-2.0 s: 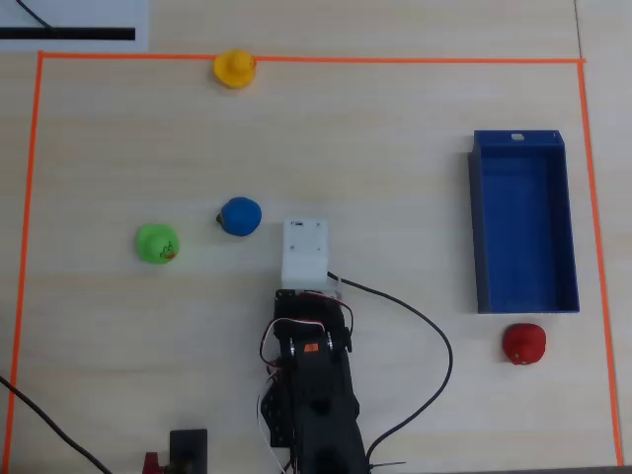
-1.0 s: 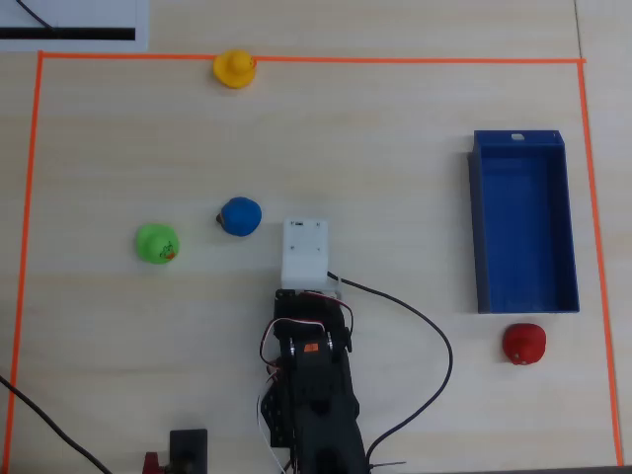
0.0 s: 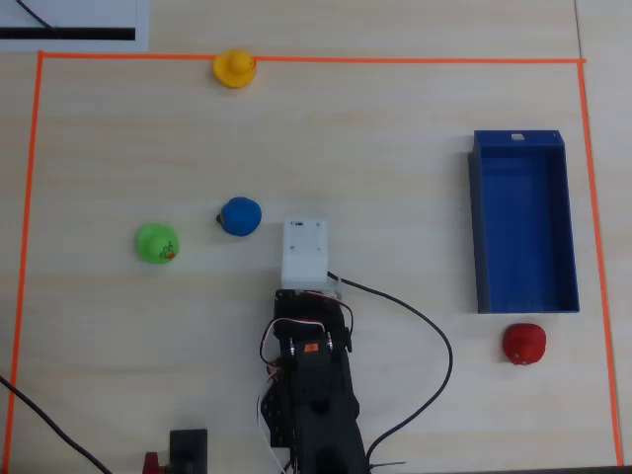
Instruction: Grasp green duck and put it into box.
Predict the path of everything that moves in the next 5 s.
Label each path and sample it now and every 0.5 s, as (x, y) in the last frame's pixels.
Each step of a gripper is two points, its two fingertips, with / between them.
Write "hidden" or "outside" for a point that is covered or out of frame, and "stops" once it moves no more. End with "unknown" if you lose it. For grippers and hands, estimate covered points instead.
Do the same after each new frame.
green rubber duck: (157, 243) (157, 243) (157, 243) (157, 243) (157, 243) hidden (157, 243) (157, 242) (180, 232) (218, 218) (255, 204)
gripper: (302, 293)/(293, 293) (302, 294)/(297, 293) (290, 268)/(258, 271) (188, 244)/(142, 259) (173, 233)/(125, 248) (171, 227)/(123, 239) (184, 236)/(136, 245) (183, 244)/(139, 253) (187, 237)/(150, 245) (187, 232)/(180, 233) (229, 208)/(223, 208)

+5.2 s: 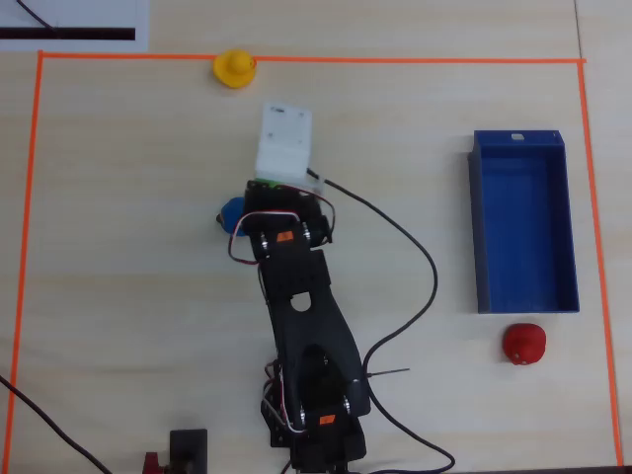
green rubber duck: (271, 199) hidden hidden hidden hidden hidden (521, 199) stops
gripper: (272, 192)/(265, 191) (457, 148)/(453, 143) (537, 184)/(533, 179) (535, 195)/(532, 190) (536, 202)/(529, 194) (536, 201)/(518, 179) (473, 132)/(463, 124) (346, 219)/(346, 219) (333, 272)/(333, 272) (310, 283)/(310, 283) (308, 293)/(308, 293)

